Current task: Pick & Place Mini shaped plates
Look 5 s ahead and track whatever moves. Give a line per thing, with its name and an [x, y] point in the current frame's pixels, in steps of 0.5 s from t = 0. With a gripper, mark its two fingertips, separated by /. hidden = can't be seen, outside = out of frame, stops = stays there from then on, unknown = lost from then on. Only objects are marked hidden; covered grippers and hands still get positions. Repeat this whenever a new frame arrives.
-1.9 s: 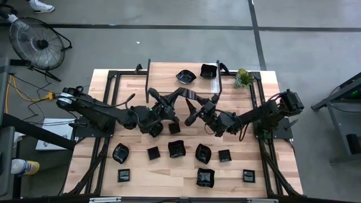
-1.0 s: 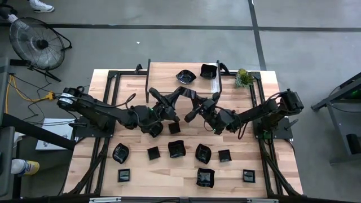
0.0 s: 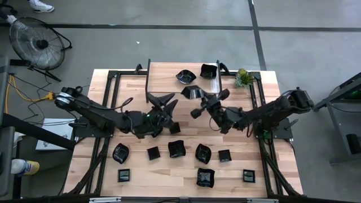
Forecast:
black wavy square plate: [191, 92] [204, 73] [212, 59] [212, 61] [211, 65] [210, 67] [209, 69] stops
robot's left gripper: [174, 94]/[177, 99] [168, 101]/[170, 106] [168, 104]/[170, 109] [159, 106]/[161, 111] [143, 103]/[146, 108] [138, 103]/[142, 108] stops
robot's right gripper: [199, 89]/[199, 89] [215, 68]/[215, 68] [217, 57]/[217, 57] [215, 63]/[215, 63] [215, 64]/[215, 64] [215, 67]/[215, 67] [214, 70]/[214, 70] [214, 72]/[214, 72] [214, 72]/[215, 72] [214, 72]/[215, 72] [215, 72]/[217, 71]

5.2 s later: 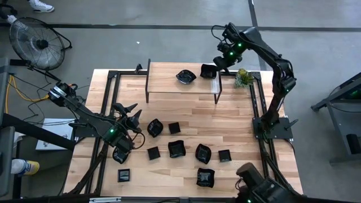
robot's left gripper: [138, 104]/[142, 109] [138, 105]/[142, 110] [140, 107]/[144, 113] [155, 125]/[155, 132] [163, 132]/[161, 138] [166, 137]/[163, 141] [170, 145]/[165, 148] [173, 149]/[168, 150] stops
robot's right gripper: [217, 71]/[220, 70] [227, 77]/[230, 74] [232, 98]/[234, 95] [228, 115]/[230, 110] [221, 125]/[222, 121] [222, 129]/[222, 124] stops

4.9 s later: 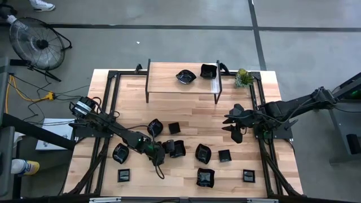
black wavy square plate: [177, 149] [177, 149] [180, 148] [181, 132] [179, 122] [177, 114] [177, 110] stops
robot's left gripper: [173, 149]/[170, 150] [172, 149]/[171, 149] [175, 147]/[175, 147] [177, 126]/[177, 126] [173, 120]/[173, 120] [171, 111]/[171, 111] [171, 110]/[171, 110] stops
robot's right gripper: [222, 128]/[222, 123] [221, 128]/[222, 123] [220, 127]/[221, 122] [211, 119]/[214, 115] [198, 118]/[202, 113] [194, 119]/[197, 114] [187, 114]/[190, 109] [186, 113]/[189, 108] [186, 110]/[189, 105] stops

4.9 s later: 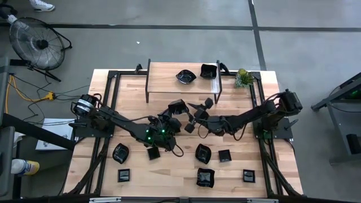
black wavy square plate: [178, 107] [178, 107] [178, 107] [178, 108] [181, 107] [195, 91] [203, 77] [207, 72] stops
robot's left gripper: [172, 107]/[172, 107] [172, 107]/[172, 107] [172, 107]/[172, 107] [174, 109]/[172, 109] [172, 113]/[167, 112] [162, 108]/[160, 109] [154, 108]/[154, 110] [154, 110]/[154, 113] [153, 111]/[153, 115] stops
robot's right gripper: [184, 108]/[187, 104] [186, 107]/[188, 105] [186, 106]/[186, 106] [186, 107]/[186, 107] [189, 103]/[189, 103] [202, 89]/[202, 89] [210, 77]/[210, 77] [213, 74]/[213, 74] [215, 73]/[215, 73] stops

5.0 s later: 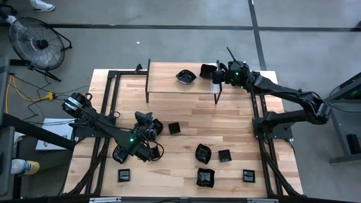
robot's left gripper: [152, 113]/[153, 117] [153, 113]/[153, 117] [153, 114]/[153, 119] [155, 118]/[155, 123] stops
robot's right gripper: [214, 73]/[217, 73] [218, 75]/[221, 74] [217, 100]/[219, 96] [215, 123]/[215, 118] [216, 148]/[216, 143] [216, 170]/[215, 165] [212, 174]/[212, 169] [211, 173]/[211, 168] [211, 173]/[211, 168] [212, 173]/[211, 170] [211, 171]/[211, 171]

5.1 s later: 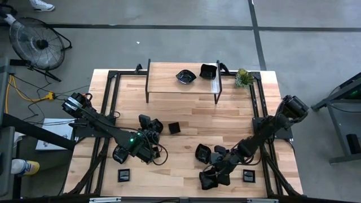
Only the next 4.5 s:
black wavy square plate: [208, 180] [203, 161] [203, 131] [205, 96] [208, 76] [211, 67] [211, 64] [211, 62] [209, 63] [208, 66]
robot's left gripper: [156, 121]/[156, 126] [156, 121]/[156, 126] [156, 121]/[156, 126] [156, 121]/[157, 126] [156, 121]/[157, 126] [157, 121]/[158, 127] [152, 111]/[153, 116] [150, 117]/[151, 123] [143, 114]/[144, 121] [145, 115]/[145, 121]
robot's right gripper: [211, 171]/[211, 171] [208, 152]/[208, 152] [209, 125]/[209, 125] [213, 92]/[213, 92] [215, 78]/[215, 78] [219, 72]/[219, 72] [217, 69]/[218, 70] [217, 67]/[217, 67] [216, 67]/[216, 67] [214, 71]/[214, 71]

